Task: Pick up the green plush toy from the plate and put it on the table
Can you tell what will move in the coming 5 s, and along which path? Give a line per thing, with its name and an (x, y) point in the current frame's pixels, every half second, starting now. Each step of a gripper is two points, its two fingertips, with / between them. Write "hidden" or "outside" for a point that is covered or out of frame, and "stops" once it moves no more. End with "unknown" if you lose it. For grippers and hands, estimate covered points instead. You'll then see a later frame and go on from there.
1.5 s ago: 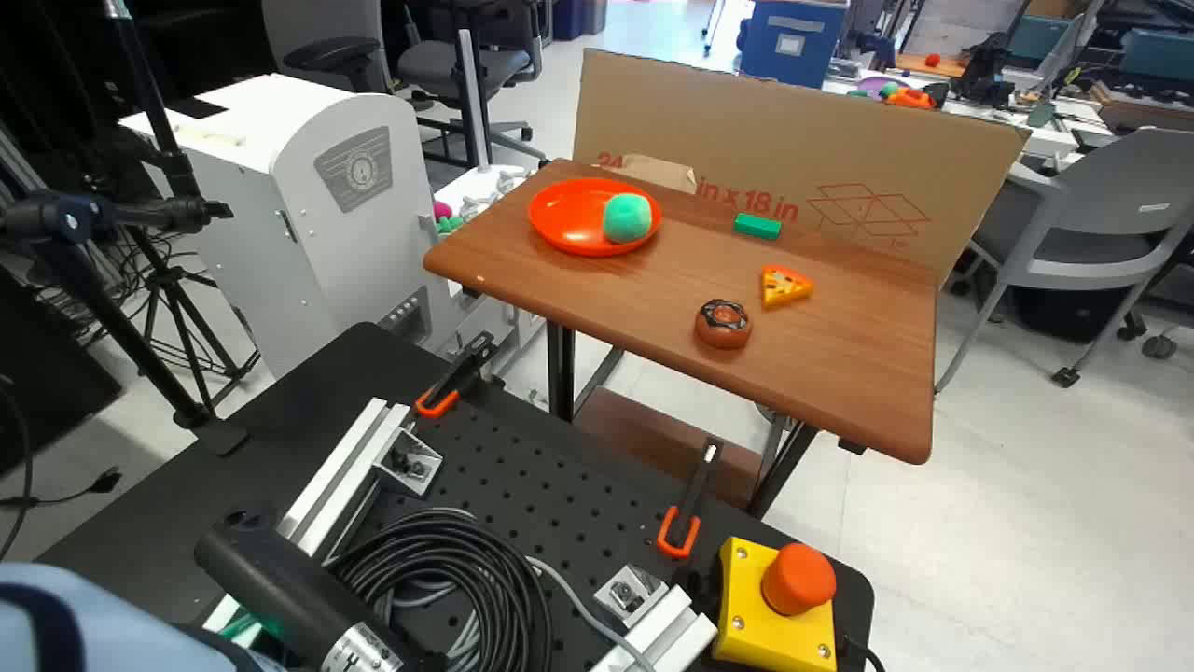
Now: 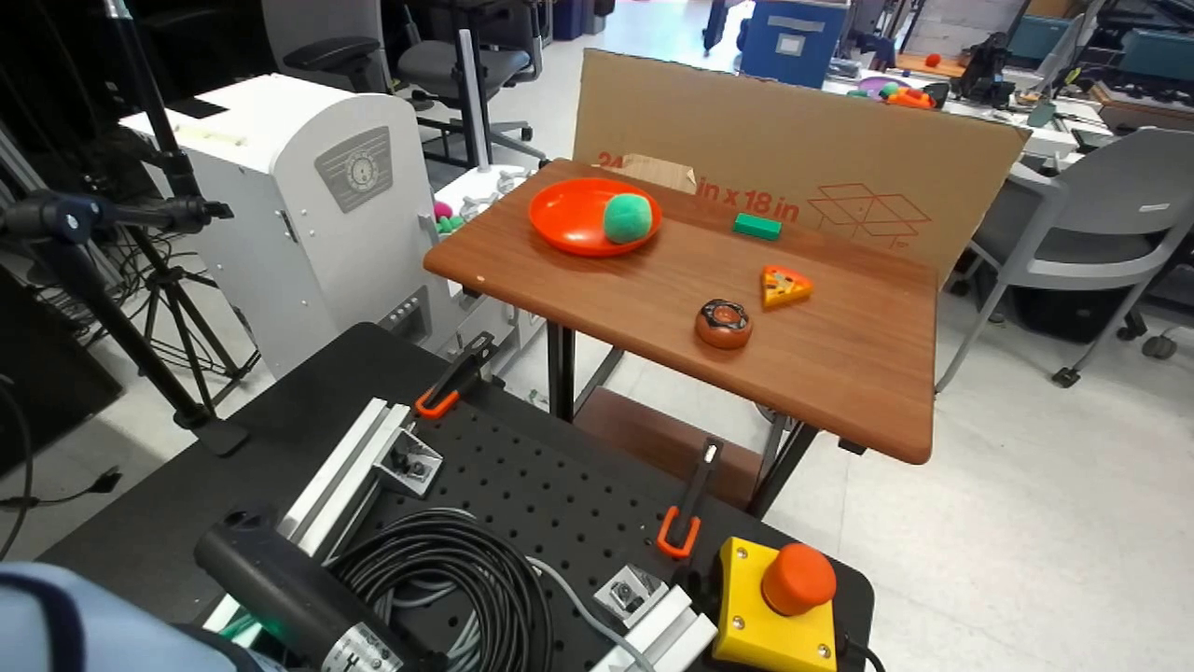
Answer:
green plush toy: (627, 218) (627, 218) (627, 218) (628, 217) (640, 196) (652, 176) (668, 170) (695, 203) (722, 237) (707, 243) (707, 246)
gripper: (709, 44)/(609, 18) (696, 119)/(620, 100) (678, 169)/(611, 159) (661, 198)/(597, 192) (648, 226)/(609, 223) (642, 201)/(627, 201) (685, 161)/(669, 161) (732, 197)/(715, 197) (728, 241)/(713, 240) (716, 246)/(695, 245) (738, 232)/(679, 231)

